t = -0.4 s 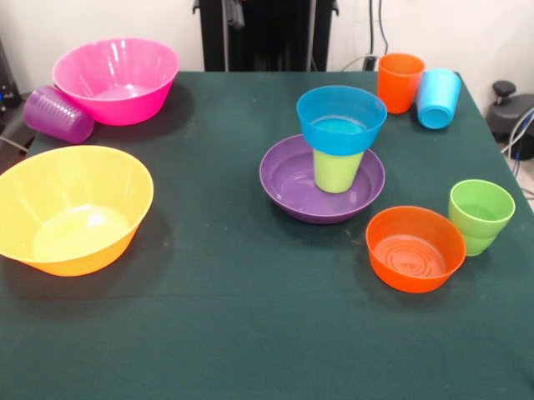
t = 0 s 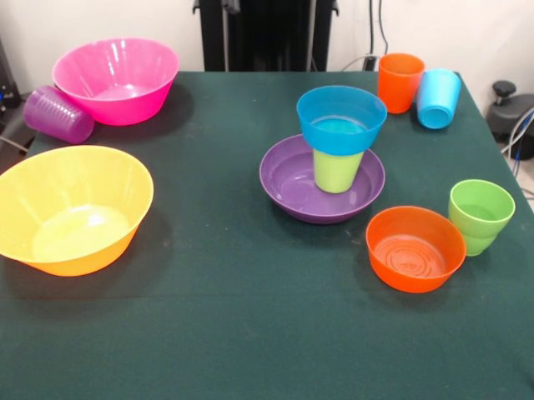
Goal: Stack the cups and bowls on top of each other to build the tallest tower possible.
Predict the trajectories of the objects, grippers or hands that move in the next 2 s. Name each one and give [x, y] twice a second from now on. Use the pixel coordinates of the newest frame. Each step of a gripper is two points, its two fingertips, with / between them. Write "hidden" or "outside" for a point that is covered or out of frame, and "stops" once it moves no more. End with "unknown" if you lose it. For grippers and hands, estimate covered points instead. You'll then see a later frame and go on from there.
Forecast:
gripper: [235, 7]/[235, 7] [231, 19]/[231, 19] [217, 38]/[217, 38] [195, 47]/[195, 47] [213, 49]/[213, 49]

